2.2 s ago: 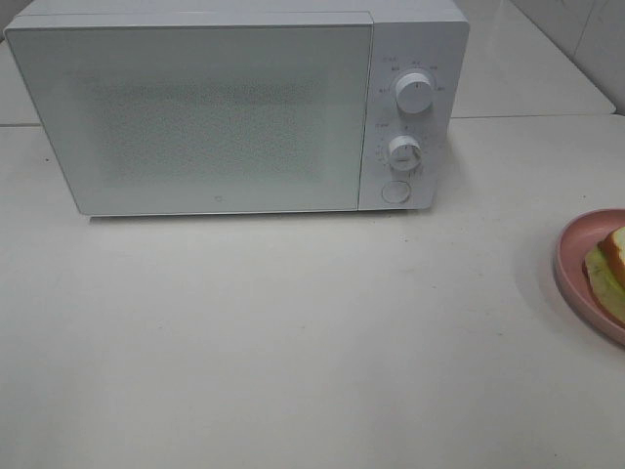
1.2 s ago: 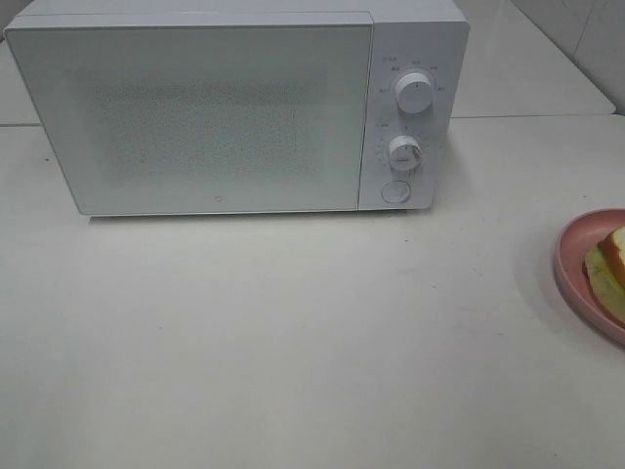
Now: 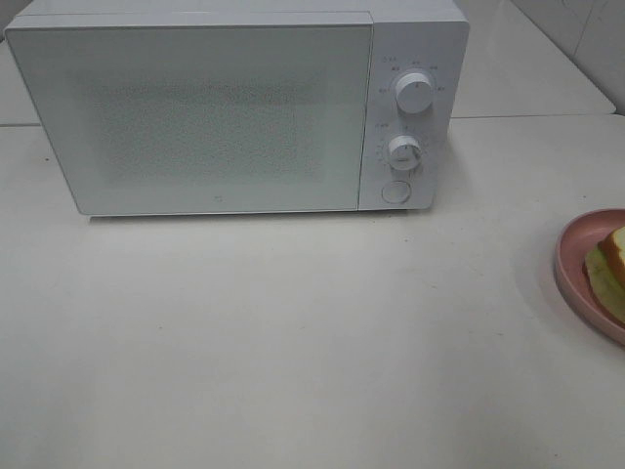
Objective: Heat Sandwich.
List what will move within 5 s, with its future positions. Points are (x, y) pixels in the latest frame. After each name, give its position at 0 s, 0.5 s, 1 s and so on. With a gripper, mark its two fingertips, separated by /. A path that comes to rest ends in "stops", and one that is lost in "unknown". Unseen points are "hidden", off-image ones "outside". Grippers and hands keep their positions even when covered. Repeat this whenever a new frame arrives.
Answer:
black robot gripper: outside (592, 61)/(600, 43) (522, 124)/(529, 109) (452, 187)/(459, 175) (424, 213)/(431, 204) (425, 208)/(433, 203) (445, 188)/(451, 197) (451, 201)/(455, 213) (449, 220)/(452, 232) (414, 207)/(416, 217) (400, 200)/(402, 209)

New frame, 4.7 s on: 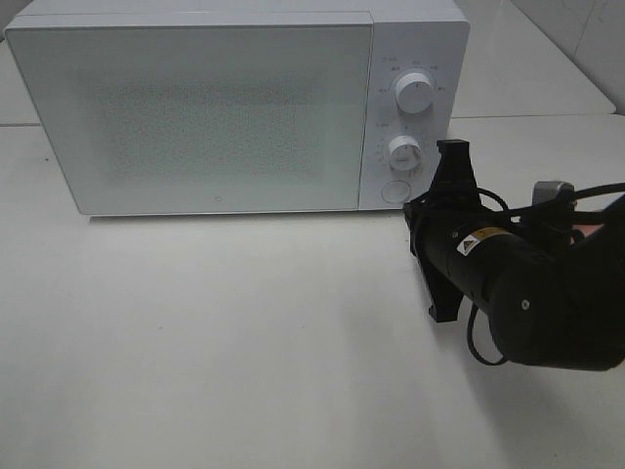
white microwave door: (203, 117) (203, 117) (203, 117) (203, 117) (203, 117) (200, 124) (193, 141) (186, 159) (157, 187) (96, 234) (90, 236)
black robot gripper: (406, 204)/(408, 214) (397, 197)/(398, 206) (392, 193)/(393, 202) (392, 188)/(393, 197) (393, 189)/(394, 198) (393, 190)/(394, 199) (393, 189)/(394, 197) stops

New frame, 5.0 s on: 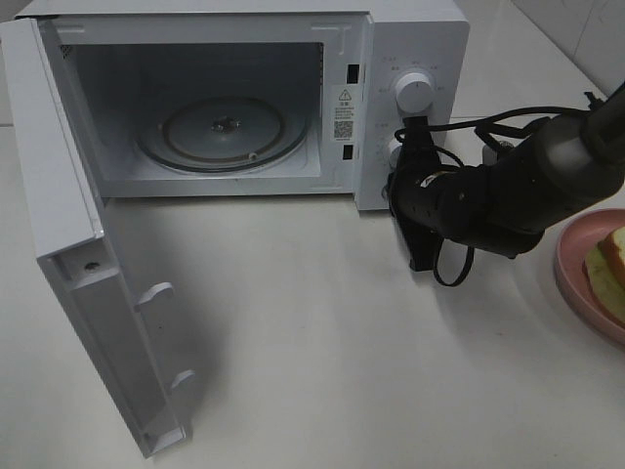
black robot gripper: (393, 185)/(394, 193) (397, 207)/(400, 216) (389, 232)/(394, 240) (414, 295)/(453, 295) (463, 330)/(513, 315) (486, 297)/(566, 266) (520, 286)/(605, 270) (518, 302)/(602, 287) (519, 314)/(592, 297) (558, 309)/(572, 297) (569, 307)/(583, 295)

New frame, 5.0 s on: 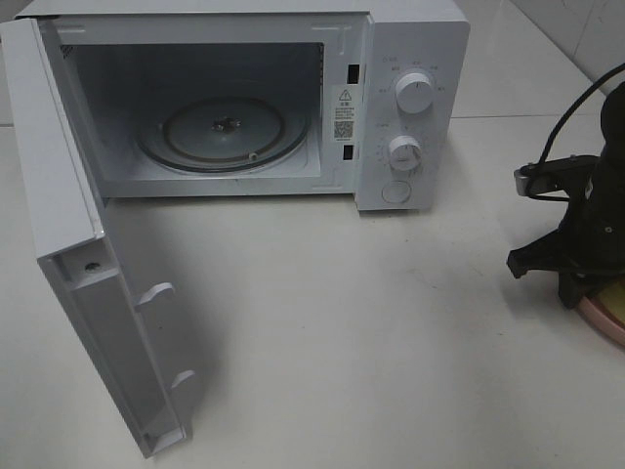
pink plate: (623, 281) (623, 281) (623, 274) (623, 267) (623, 267) (623, 265) (588, 244) (538, 226) (483, 218) (427, 211) (378, 213)
sandwich: (623, 277) (623, 277) (623, 269) (623, 261) (623, 261) hidden hidden (553, 209) (497, 203) (437, 196) (382, 196)
black robot gripper: (569, 307)/(583, 295) (574, 310)/(588, 298) (573, 309)/(587, 297) (572, 308)/(585, 296) (575, 319)/(590, 305) (584, 326)/(597, 311) (571, 316)/(579, 300) (546, 301)/(550, 285) (510, 285)/(514, 269) (473, 270)/(478, 254) (442, 265)/(450, 250)

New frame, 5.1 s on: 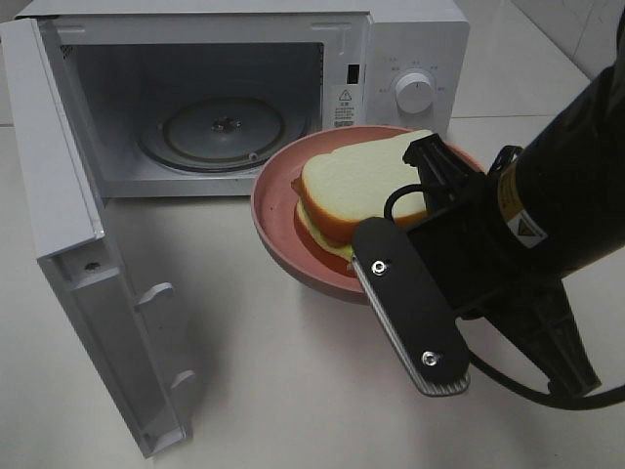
pink plate: (371, 215) (361, 223) (313, 206) (268, 191) (237, 189) (218, 185) (206, 166) (197, 149) (193, 140) (211, 122) (225, 120)
sandwich: (373, 197) (363, 205) (315, 192) (272, 178) (243, 177) (226, 174) (213, 157) (203, 141) (200, 131) (218, 114) (233, 110)
black robot gripper: (437, 266)/(445, 250) (429, 263)/(436, 247) (381, 248)/(389, 234) (326, 233)/(334, 219) (290, 224)/(297, 210) (264, 217)/(270, 204) (245, 201)/(252, 188) (229, 185)/(235, 174) (223, 175)/(228, 163) (235, 158)/(239, 146) (245, 155)/(249, 143)

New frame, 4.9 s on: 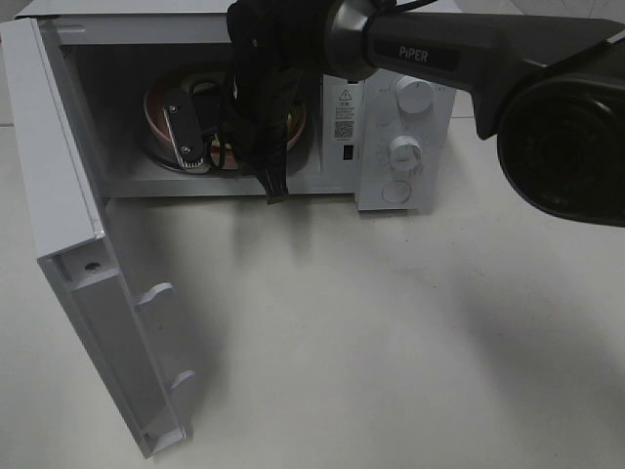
pink plate: (225, 117) (228, 130) stops
black robot gripper: (245, 152)/(249, 141) (246, 164)/(249, 152) (247, 173)/(249, 143) (252, 184)/(254, 135) (265, 198)/(267, 129) (279, 213)/(284, 128) (312, 231)/(322, 143) (356, 266)/(383, 181) (416, 278)/(467, 216) (518, 330)/(576, 269) outside

